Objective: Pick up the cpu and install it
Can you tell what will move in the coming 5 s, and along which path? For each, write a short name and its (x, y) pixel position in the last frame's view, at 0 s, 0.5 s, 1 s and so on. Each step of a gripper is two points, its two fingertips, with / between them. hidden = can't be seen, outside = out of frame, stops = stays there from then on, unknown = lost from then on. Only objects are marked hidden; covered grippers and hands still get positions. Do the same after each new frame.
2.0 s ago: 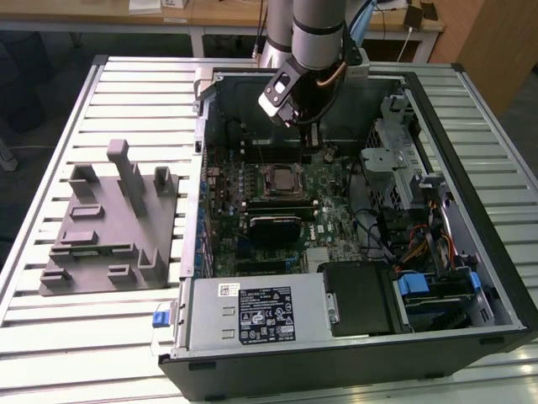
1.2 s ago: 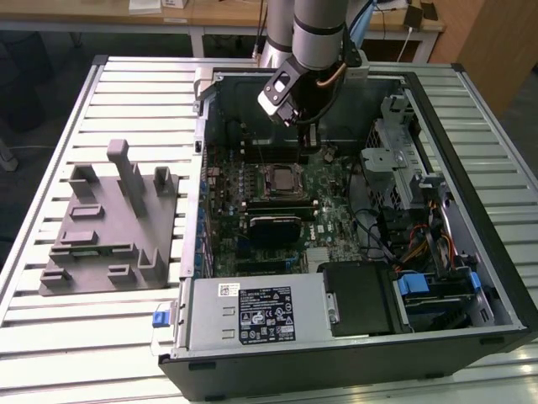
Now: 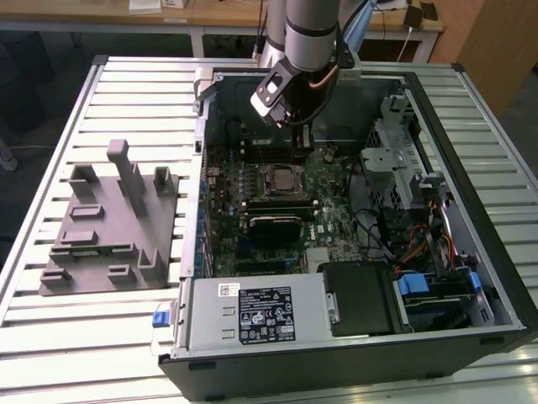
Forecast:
robot gripper: (292, 163)/(295, 164) (288, 165)/(291, 165) (283, 166)/(287, 167) stops

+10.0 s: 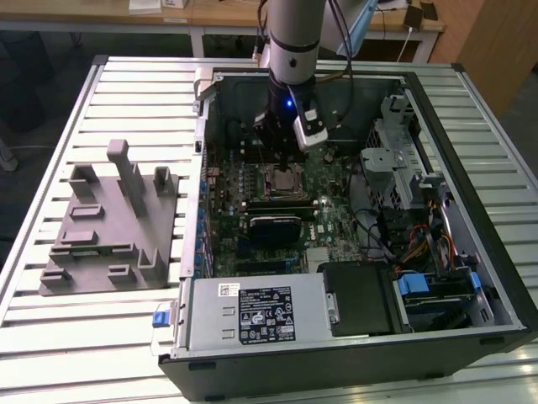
robot gripper: (282, 172)/(284, 169) (282, 174)/(284, 172) (281, 176)/(284, 173) (281, 177)/(283, 174) (279, 177)/(281, 175) (277, 178)/(279, 176) (275, 179)/(278, 176) (274, 179)/(277, 177) (273, 180)/(276, 178) stops

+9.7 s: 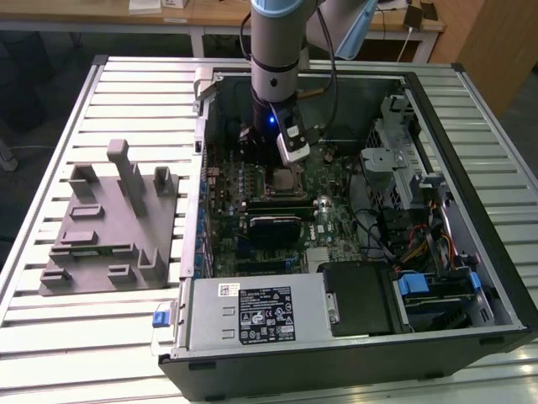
robot gripper: (268, 185)/(271, 183) (268, 182)/(271, 179) (268, 177)/(271, 174) (269, 172)/(272, 169) (269, 168)/(272, 166) (269, 167)/(272, 165) (273, 167)/(276, 165) (279, 168)/(281, 165) (287, 168)/(289, 166) stops

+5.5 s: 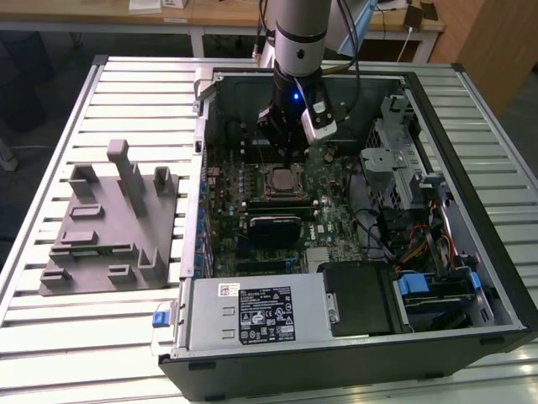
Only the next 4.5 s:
robot gripper: (287, 168)/(289, 166) (282, 168)/(284, 166) (277, 168)/(279, 166) (268, 168)/(270, 165) (259, 167)/(261, 165) (251, 167)/(253, 164) (247, 166)/(250, 163) (247, 163)/(249, 161) (246, 161)/(249, 158) (246, 158)/(249, 156)

